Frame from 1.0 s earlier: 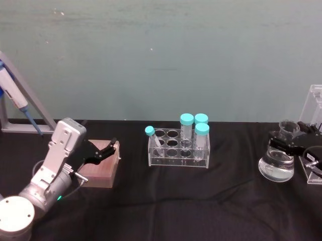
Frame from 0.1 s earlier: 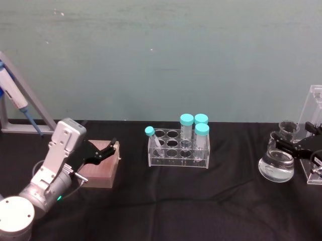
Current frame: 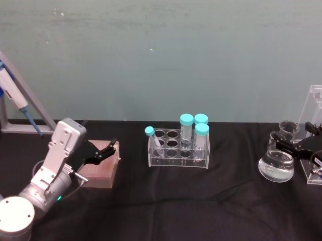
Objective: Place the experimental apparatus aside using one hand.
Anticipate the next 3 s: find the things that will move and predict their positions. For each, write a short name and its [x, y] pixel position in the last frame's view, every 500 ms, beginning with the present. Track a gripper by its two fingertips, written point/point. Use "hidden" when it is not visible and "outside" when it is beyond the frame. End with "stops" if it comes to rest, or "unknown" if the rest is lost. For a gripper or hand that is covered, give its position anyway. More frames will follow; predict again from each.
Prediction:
robot's right gripper: [278, 137]/[308, 127] [274, 139]/[304, 127] [259, 152]/[286, 132] [263, 169]/[289, 148] [272, 177]/[299, 158] stops

